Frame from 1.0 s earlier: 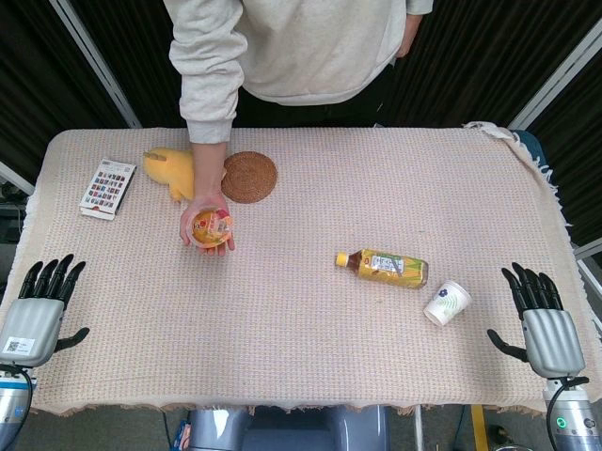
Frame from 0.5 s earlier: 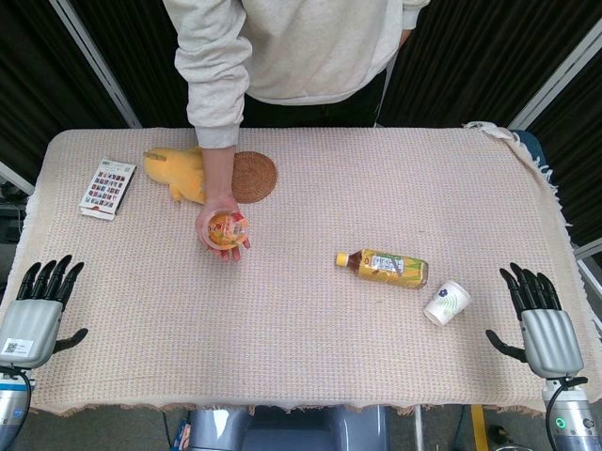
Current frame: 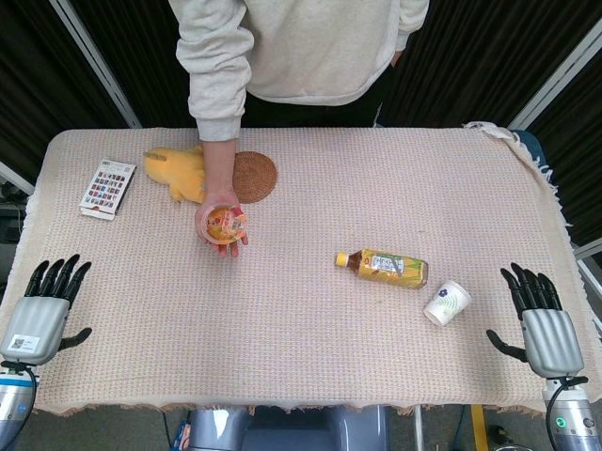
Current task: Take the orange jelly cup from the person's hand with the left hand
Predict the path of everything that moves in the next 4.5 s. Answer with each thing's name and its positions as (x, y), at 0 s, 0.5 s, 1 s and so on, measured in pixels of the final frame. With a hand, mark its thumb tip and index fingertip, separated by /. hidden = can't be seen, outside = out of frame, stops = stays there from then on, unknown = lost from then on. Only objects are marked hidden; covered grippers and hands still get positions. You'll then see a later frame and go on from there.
orange jelly cup: (225, 224) (220, 227) (217, 228) (218, 228) (221, 227) (215, 232) (198, 246) (180, 273) (178, 288) (180, 291)
left robot hand: (90, 330)/(90, 263) (113, 299)/(122, 229) (157, 256)/(188, 192) (206, 250)/(237, 198) (215, 251)/(243, 208) (210, 255)/(238, 215) (193, 270)/(220, 227) (176, 295)/(199, 256) (171, 308)/(194, 272) (152, 306)/(173, 249)
person's outstretched hand: (203, 241)/(214, 250) (198, 244)/(211, 257) (196, 247)/(208, 260) (196, 247)/(206, 260) (198, 245)/(213, 262) (197, 244)/(217, 263) (194, 241)/(216, 262) stops

